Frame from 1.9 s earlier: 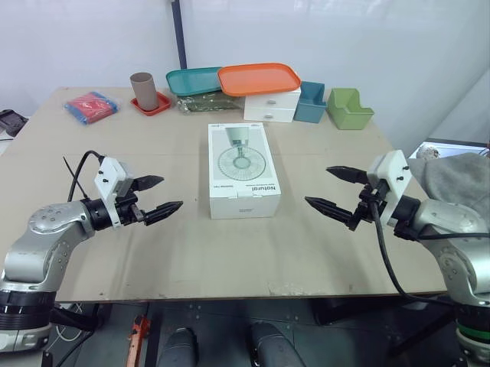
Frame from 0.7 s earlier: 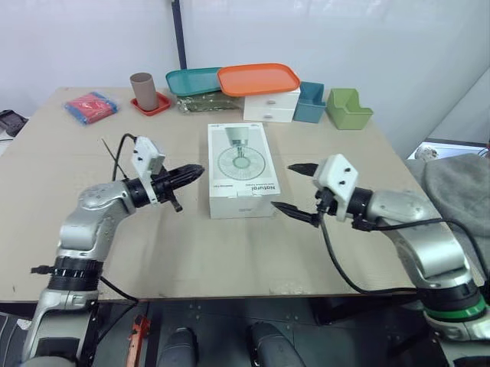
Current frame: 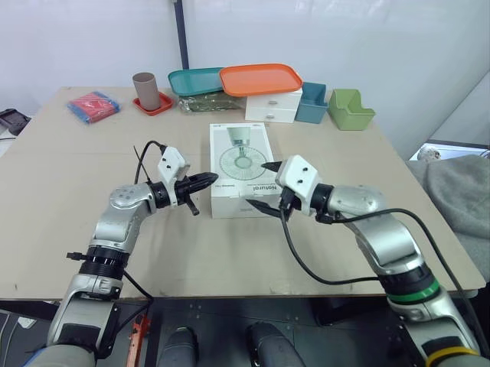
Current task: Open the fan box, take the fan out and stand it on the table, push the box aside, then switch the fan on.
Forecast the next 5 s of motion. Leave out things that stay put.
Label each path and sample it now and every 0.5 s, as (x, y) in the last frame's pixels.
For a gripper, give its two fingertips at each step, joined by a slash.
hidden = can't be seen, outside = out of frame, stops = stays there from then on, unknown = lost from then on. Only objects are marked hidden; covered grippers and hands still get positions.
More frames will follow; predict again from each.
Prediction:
left gripper: (217, 175)/(218, 177) (219, 174)/(220, 177) (220, 175)/(221, 177) (221, 175)/(222, 178) (221, 176)/(222, 178) (222, 177)/(223, 179) (222, 177)/(223, 179) (222, 177)/(223, 179) (222, 176)/(222, 178) (220, 177)/(221, 179) (206, 175)/(207, 177)
right gripper: (261, 165)/(245, 200) (260, 166)/(246, 199) (259, 164)/(243, 196) (266, 153)/(247, 183) (272, 163)/(253, 191) (280, 188)/(265, 220) (277, 217)/(267, 251) (288, 219)/(276, 249) (284, 219)/(272, 247) (275, 196)/(263, 226) (266, 172)/(248, 195)

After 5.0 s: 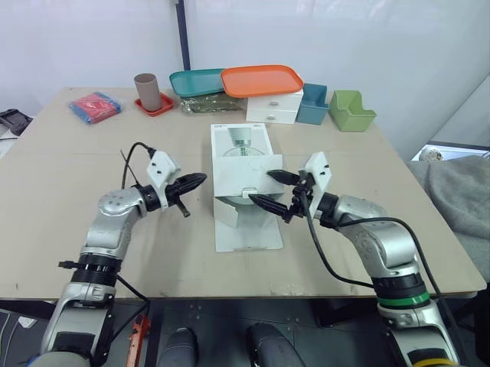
mint green desk fan: (244, 170) (244, 170) (244, 170) (244, 170) (244, 170) (244, 170) (243, 170) (241, 171) (237, 167) stops
left gripper: (206, 175)/(207, 177) (221, 164)/(222, 167) (223, 169)/(224, 171) stops
right gripper: (266, 172)/(248, 195) (268, 173)/(248, 194) (262, 187)/(250, 200) (255, 202)/(253, 206) (261, 201)/(260, 203) (268, 196)/(268, 199) (275, 194)/(274, 196) (277, 198)/(276, 200) (271, 190)/(271, 192) (273, 199)/(272, 201) (269, 177)/(269, 179)

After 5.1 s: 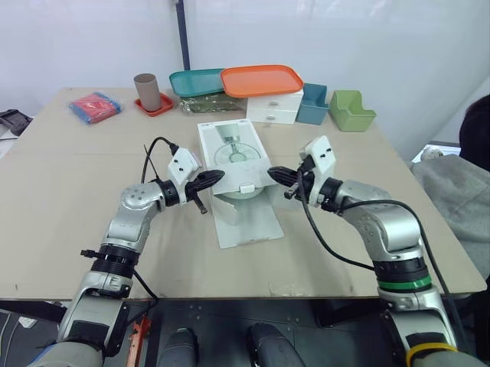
left gripper: (224, 172)/(225, 174) (227, 175)/(227, 177) (243, 191)/(243, 193) (231, 206)/(231, 209) (199, 210)/(199, 213) (205, 196)/(205, 198) (207, 185)/(207, 188) (207, 181)/(208, 183) (194, 151)/(195, 153) (238, 185)/(238, 187) (230, 216)/(230, 218)
right gripper: (268, 170)/(267, 172) (268, 173)/(267, 175) (266, 173)/(266, 175) (266, 174)/(265, 176) (266, 174)/(265, 176) (266, 174)/(266, 176) (268, 174)/(267, 176) (268, 174)/(267, 177) (270, 172)/(269, 174) (282, 168)/(281, 171) (285, 168)/(284, 171)

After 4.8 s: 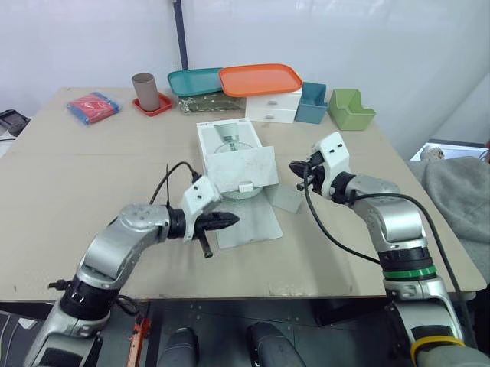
white fan box: (238, 171) (235, 171) (230, 171) (226, 171) stops
mint green desk fan: (236, 165) (234, 165) (229, 165) stops
left gripper: (239, 218)/(239, 220) (216, 213)/(218, 215) (195, 204)/(197, 206) (189, 212)/(190, 214) (198, 231)/(199, 233) (203, 233)/(204, 235) (204, 225)/(205, 227) (209, 216)/(209, 220) (225, 208)/(225, 213) (224, 202)/(224, 207) (227, 195)/(227, 202)
right gripper: (289, 164)/(289, 166) (279, 176)/(278, 178) (267, 182)/(266, 185) (261, 183)/(261, 186) (277, 167)/(276, 170) (274, 160)/(273, 162) (252, 166)/(251, 168) (236, 170)/(235, 173) (243, 170)/(242, 172) stops

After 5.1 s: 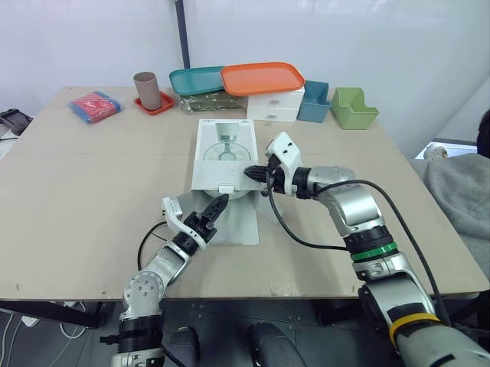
white fan box: (225, 171) (225, 171) (226, 170) (226, 170) (218, 176) (212, 187) (214, 186) (215, 186) (214, 186) (210, 187) (209, 187)
mint green desk fan: (226, 165) (226, 165) (226, 165) (226, 167) (218, 181) (212, 190) (214, 187) (215, 185) (214, 185) (210, 186) (210, 186)
left gripper: (227, 194)/(227, 201) (228, 192)/(227, 200) (228, 191)/(227, 197) (224, 196)/(224, 200) (215, 211)/(214, 214) (210, 223)/(208, 227) (211, 219)/(210, 223) (213, 216)/(212, 220) (213, 216)/(212, 220) stops
right gripper: (244, 170)/(243, 172) (246, 171)/(245, 174) (246, 171)/(245, 173) (246, 170)/(245, 173) (240, 169)/(239, 172) (237, 168)/(236, 171) (252, 154)/(252, 156) (256, 151)/(255, 154) (219, 188)/(219, 190) (219, 191)/(218, 194) (222, 200)/(221, 202)

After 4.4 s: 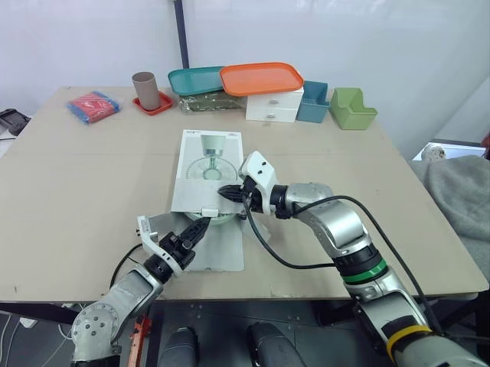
white fan box: (210, 187) (210, 187) (209, 187) (209, 187) (204, 179) (202, 174) (201, 173) (201, 173) (198, 175) (194, 177) (191, 178)
mint green desk fan: (211, 186) (210, 186) (210, 186) (209, 186) (204, 179) (202, 174) (202, 173) (202, 173) (198, 178) (194, 183) (191, 190)
left gripper: (210, 217)/(209, 221) (209, 217)/(209, 221) (209, 217)/(208, 221) (208, 217)/(207, 221) (205, 209)/(204, 213) (204, 203)/(203, 206) (204, 201)/(203, 205) (204, 201)/(204, 205) (201, 208)/(200, 211) (197, 214)/(196, 218) (196, 222)/(195, 226)
right gripper: (218, 190)/(217, 192) (221, 198)/(220, 200) (224, 206)/(224, 209) (227, 215)/(227, 217) (222, 205)/(221, 207) (217, 192)/(216, 195) (213, 183)/(213, 186) (214, 179)/(214, 181) (211, 181)/(210, 183) (207, 183)/(207, 185) (204, 184)/(203, 186)

